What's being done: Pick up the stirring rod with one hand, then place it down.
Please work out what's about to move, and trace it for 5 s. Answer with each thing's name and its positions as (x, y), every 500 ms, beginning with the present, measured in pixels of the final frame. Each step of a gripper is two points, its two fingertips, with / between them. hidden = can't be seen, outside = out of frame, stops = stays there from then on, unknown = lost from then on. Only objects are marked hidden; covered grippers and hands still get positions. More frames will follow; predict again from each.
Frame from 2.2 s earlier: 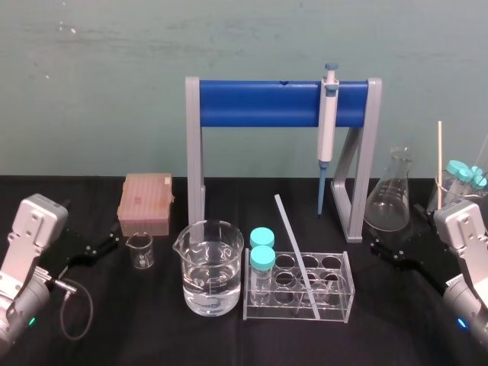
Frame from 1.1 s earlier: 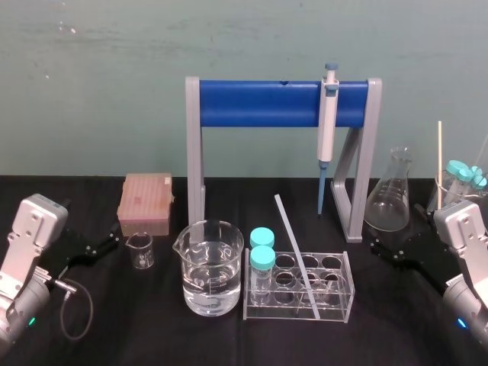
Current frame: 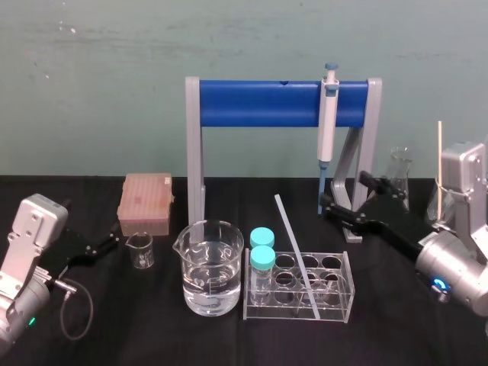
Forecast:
white stirring rod: (297, 257) (297, 257) (297, 257) (297, 257) (297, 257) (297, 257) (299, 256) (298, 246) (304, 219) (314, 177) (319, 158)
robot's right gripper: (321, 194)/(359, 175) (279, 212)/(312, 190) (261, 221)/(292, 201) (257, 224)/(289, 203) (261, 220)/(286, 204) (269, 216)/(280, 209) (275, 214)/(278, 212) (274, 203)/(277, 201) (287, 188)/(290, 186) (309, 120)/(313, 118) (312, 110)/(316, 108)

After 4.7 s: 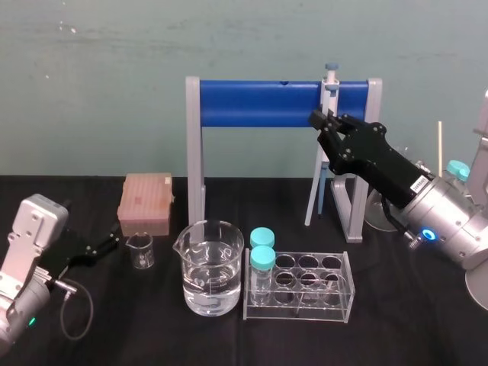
white stirring rod: (318, 159) (319, 158) (319, 160) (318, 162) (317, 163) (315, 164) (314, 165) (312, 170) (311, 174) (310, 194) (308, 224)
robot's right gripper: (312, 111)/(315, 109) (313, 111)/(316, 109) (312, 113)/(315, 111) (310, 115)/(313, 113) (309, 117)/(313, 115) (307, 118)/(311, 116) (305, 118)/(309, 116) (303, 124)/(306, 122) (301, 130)/(304, 127) (298, 151)/(301, 149) (293, 185)/(296, 182)

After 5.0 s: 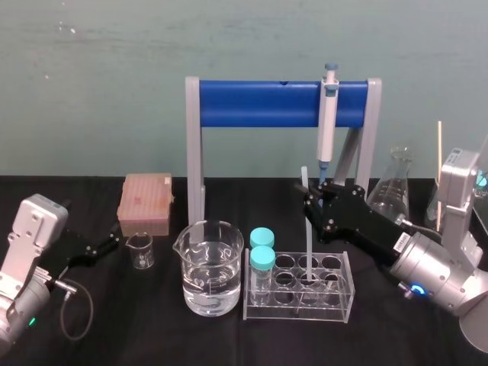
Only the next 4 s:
white stirring rod: (308, 224) (306, 234) (305, 244) (304, 249) (302, 253) (297, 255) (295, 258) stops
robot's right gripper: (293, 185)/(296, 182) (292, 190)/(295, 187) (291, 203)/(294, 201) (288, 213)/(291, 211) (288, 214)/(290, 211) (279, 217)/(293, 205) (277, 217)/(306, 194) (364, 193)/(407, 185) (371, 207)/(413, 200)

